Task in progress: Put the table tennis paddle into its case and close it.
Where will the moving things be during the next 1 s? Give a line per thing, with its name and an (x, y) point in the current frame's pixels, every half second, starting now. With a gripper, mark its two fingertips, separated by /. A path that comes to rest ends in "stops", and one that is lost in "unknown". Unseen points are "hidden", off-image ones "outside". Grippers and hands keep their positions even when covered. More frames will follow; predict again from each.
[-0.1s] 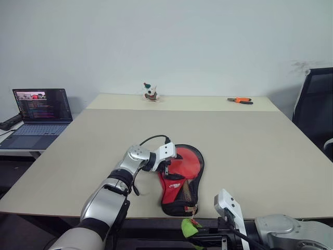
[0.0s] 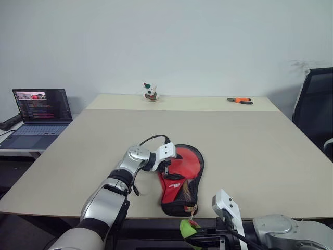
green plush zipper charm: (190, 233) (195, 231) (201, 230)
red and black paddle case: (181, 179) (177, 179) (172, 180)
left gripper: (184, 178)/(183, 158) (176, 179)/(173, 160) (168, 181)/(163, 161)
right gripper: (187, 234)/(185, 240) (186, 226)/(187, 241) (185, 218)/(188, 242)

